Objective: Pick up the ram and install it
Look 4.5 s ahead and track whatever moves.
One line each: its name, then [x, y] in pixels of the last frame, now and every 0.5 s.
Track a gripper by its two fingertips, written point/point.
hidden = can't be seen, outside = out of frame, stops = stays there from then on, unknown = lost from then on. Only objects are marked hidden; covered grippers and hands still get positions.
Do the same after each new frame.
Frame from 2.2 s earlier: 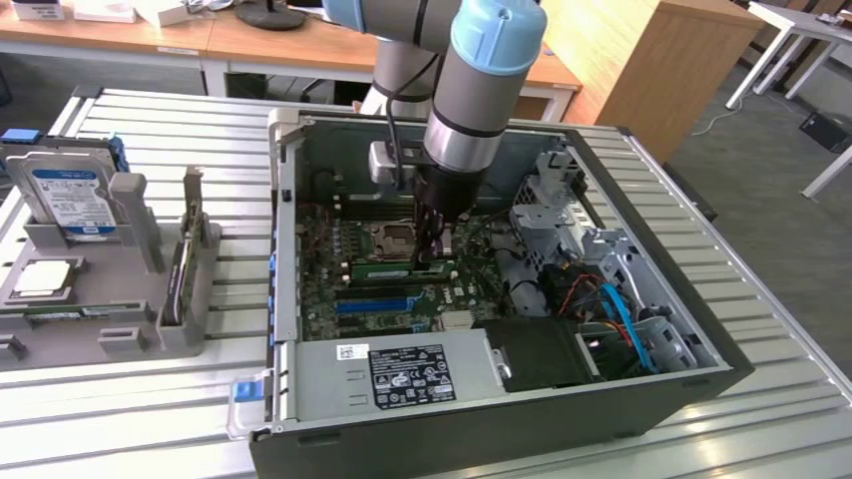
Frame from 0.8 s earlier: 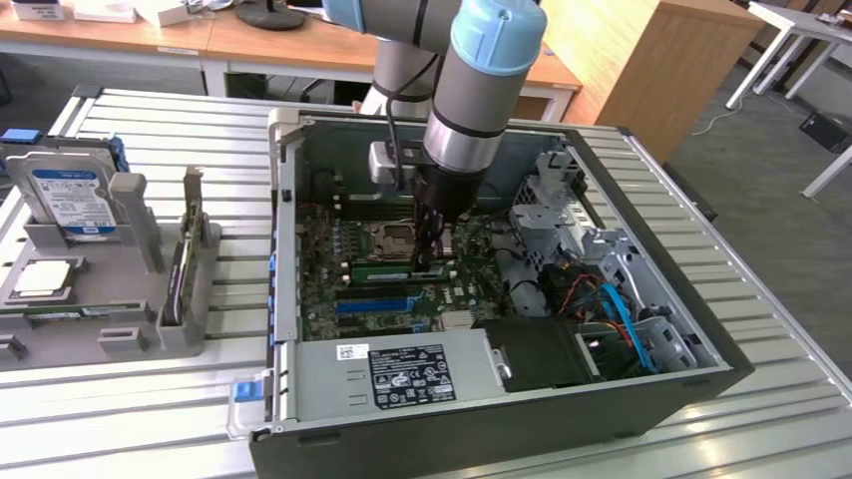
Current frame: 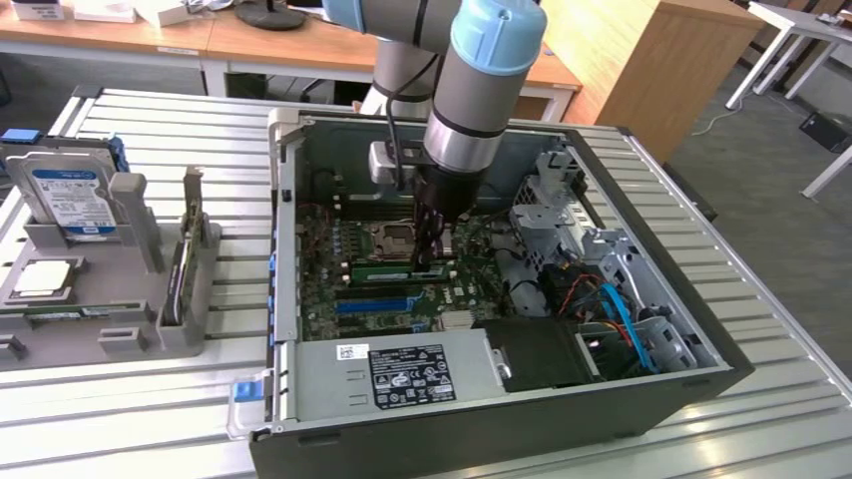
black robot gripper: [421, 273]/[421, 266] [421, 271]/[421, 263] [422, 267]/[422, 259] [423, 263]/[423, 255] [424, 259]/[424, 251] [426, 255]/[425, 247] stops

